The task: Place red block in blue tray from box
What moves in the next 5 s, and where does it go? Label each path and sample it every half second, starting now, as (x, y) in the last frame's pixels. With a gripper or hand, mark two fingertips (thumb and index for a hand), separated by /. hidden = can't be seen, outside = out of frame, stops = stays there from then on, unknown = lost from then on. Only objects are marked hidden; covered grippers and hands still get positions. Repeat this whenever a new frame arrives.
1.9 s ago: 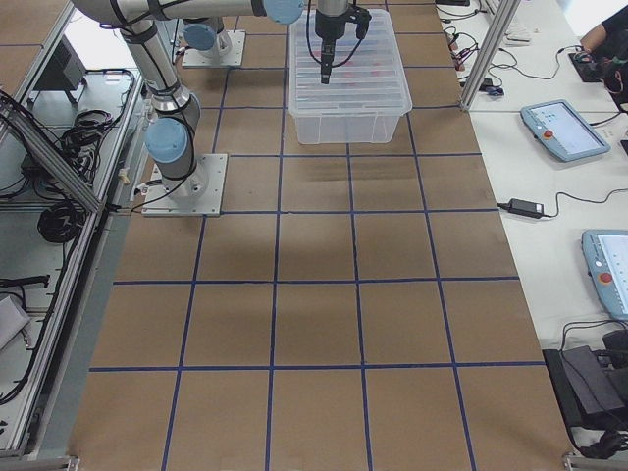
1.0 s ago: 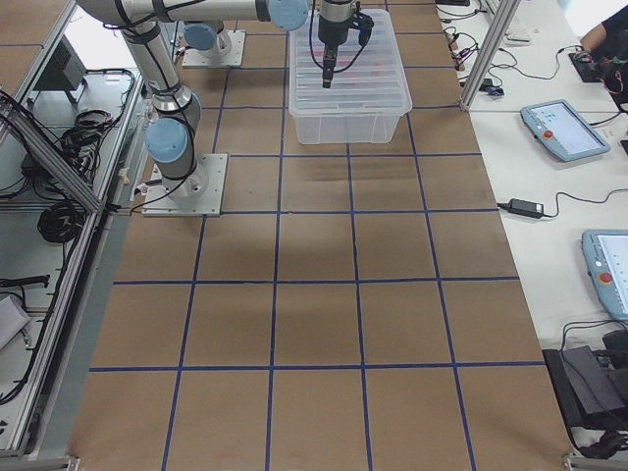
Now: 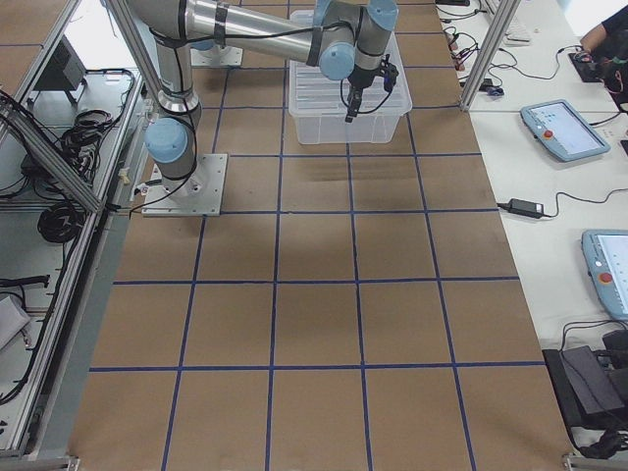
clear plastic box lid: (347, 59) (347, 59) (348, 60) (349, 64) (349, 71) (350, 79) (350, 88) (350, 93) (350, 98) stops
person's hand: outside outside outside outside (597, 5)/(587, 3) (599, 4)/(590, 1) (596, 3)/(586, 0) outside outside outside (563, 37)/(553, 34)
robot's right gripper: (350, 102)/(348, 121) (350, 106)/(348, 125) (351, 110)/(349, 128) (357, 115)/(354, 135) (360, 123)/(358, 143) (362, 135)/(361, 156) (362, 146)/(364, 168) (362, 154)/(366, 177) (362, 158)/(366, 181) (362, 158)/(367, 181) (362, 134)/(367, 157)

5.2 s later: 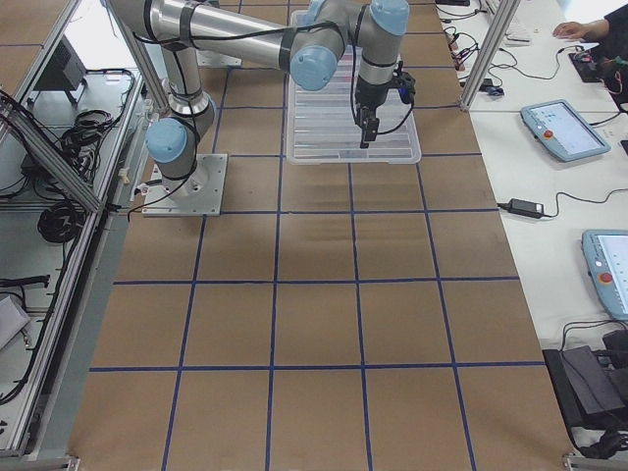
robot's left gripper: outside/(344, 3) (346, 20)/(345, 32) (344, 33)/(344, 46) (344, 45)/(345, 57) (347, 51)/(347, 62) (350, 57)/(349, 65) (353, 55)/(352, 59) (352, 40)/(352, 45) (349, 11)/(349, 15) outside (345, 2)/(344, 5)
robot's right gripper: (359, 125)/(364, 147) (352, 120)/(358, 142) (350, 123)/(354, 146) (349, 120)/(353, 143) (350, 118)/(352, 141) (349, 119)/(352, 142) (349, 119)/(352, 142) (349, 120)/(352, 143) (349, 120)/(352, 143) (349, 122)/(352, 145) (354, 134)/(356, 156)

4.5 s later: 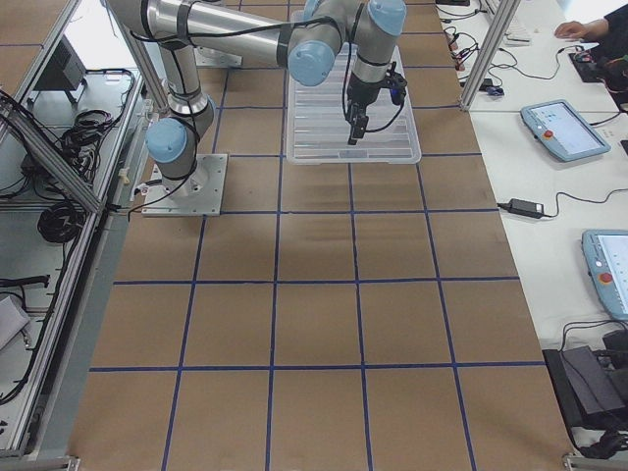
clear plastic box lid: (349, 99) (349, 99) (349, 99) (349, 99) (349, 99) (349, 97) (349, 87) (349, 78) (349, 69) (347, 63) (347, 61)
robot's left gripper: outside outside/(344, 3) (342, 15)/(341, 18) (342, 14)/(341, 20) outside/(347, 1) outside outside stops
robot's right gripper: (349, 121)/(352, 144) (354, 132)/(356, 154) (360, 157)/(361, 180) (356, 168)/(358, 190) (354, 168)/(356, 190) (355, 165)/(356, 187) (357, 156)/(359, 178) (359, 141)/(360, 162) (358, 127)/(358, 147) (357, 119)/(357, 139) (357, 117)/(356, 137)

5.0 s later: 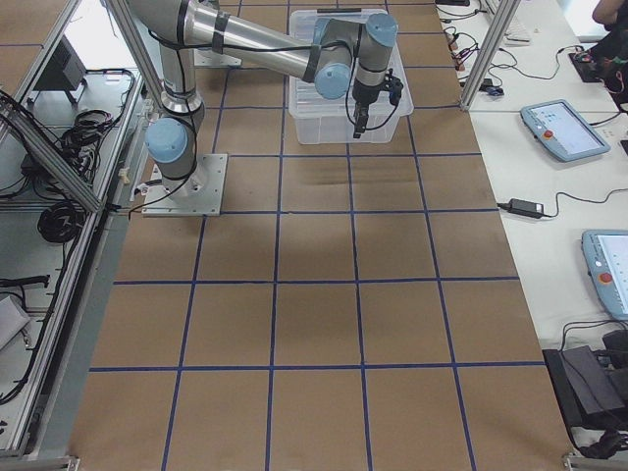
person's hand: outside outside outside (562, 31)/(554, 29) (554, 29)/(544, 25) (546, 27)/(535, 22) (541, 29)/(530, 27) (541, 29)/(530, 27) stops
robot's right gripper: (357, 117)/(356, 137) (357, 117)/(356, 136) (356, 115)/(356, 135) (357, 115)/(356, 135) (357, 113)/(356, 133) (359, 110)/(358, 131) (352, 92)/(350, 112) (338, 74)/(334, 93) (335, 67)/(332, 86) stops

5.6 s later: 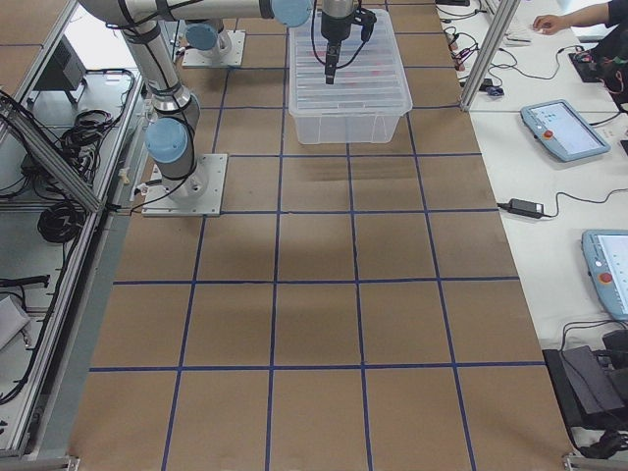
person's hand: (543, 28)/(534, 26) (549, 25)/(541, 23) (556, 22)/(548, 20) (563, 19)/(555, 18) outside outside outside outside outside (542, 31)/(531, 28) (542, 30)/(532, 28)

